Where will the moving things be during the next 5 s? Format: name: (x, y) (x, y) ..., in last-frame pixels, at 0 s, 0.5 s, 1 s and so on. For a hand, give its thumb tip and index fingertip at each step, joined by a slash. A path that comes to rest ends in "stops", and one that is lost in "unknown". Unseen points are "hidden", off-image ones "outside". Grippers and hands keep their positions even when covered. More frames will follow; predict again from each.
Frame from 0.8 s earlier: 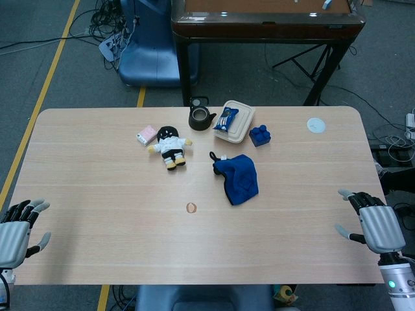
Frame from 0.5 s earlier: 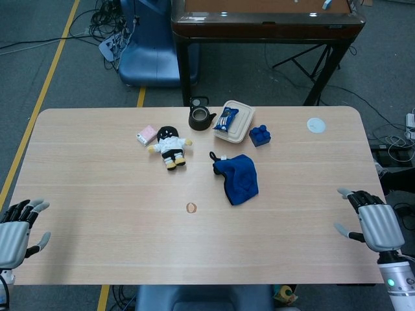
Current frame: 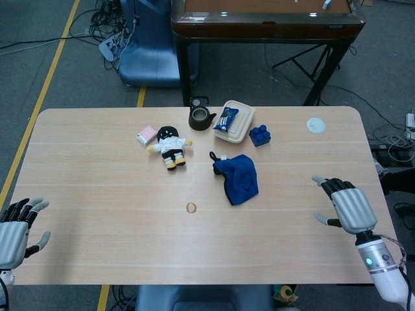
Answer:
blue cloth: (238, 177) (238, 177) (238, 177) (238, 177) (237, 177) (223, 172) (199, 171) (180, 178) (178, 194) (180, 211) (200, 207)
left robot hand: (49, 232)/(48, 203) (43, 234)/(42, 204) (38, 236)/(36, 206) (34, 238)/(30, 208) (31, 239)/(28, 210) (30, 239)/(27, 212) (27, 242)/(24, 214) (23, 245)/(19, 217) (23, 246)/(19, 219) (27, 247)/(23, 219) (30, 246)/(28, 218)
right robot hand: (315, 214)/(313, 178) (273, 203)/(261, 165) (256, 196)/(246, 161) (242, 189)/(234, 159) (239, 185)/(233, 166) (225, 176)/(222, 163) (202, 173)/(201, 161) (184, 183)/(180, 172) (183, 203)/(178, 192) (186, 221)/(180, 209) (205, 212)/(200, 201)

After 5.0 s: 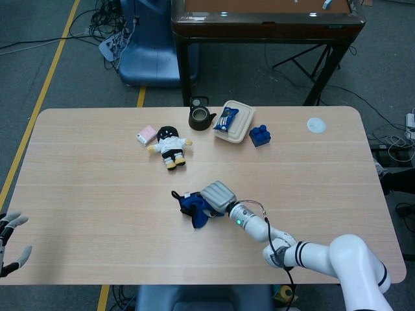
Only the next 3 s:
blue cloth: (200, 207) (206, 190) (179, 213) (184, 222) (211, 192) (241, 170) (248, 167)
left robot hand: (30, 246)/(28, 218) (32, 246)/(29, 218) (31, 246)/(29, 219) (32, 246)/(30, 218) (34, 246)/(32, 218) (37, 245)/(36, 216) (39, 243)/(38, 215)
right robot hand: (205, 212)/(200, 201) (210, 197)/(206, 186) (184, 223)/(179, 211) (189, 224)/(184, 213) (215, 194)/(211, 184) (244, 170)/(244, 158) (258, 173)/(255, 140)

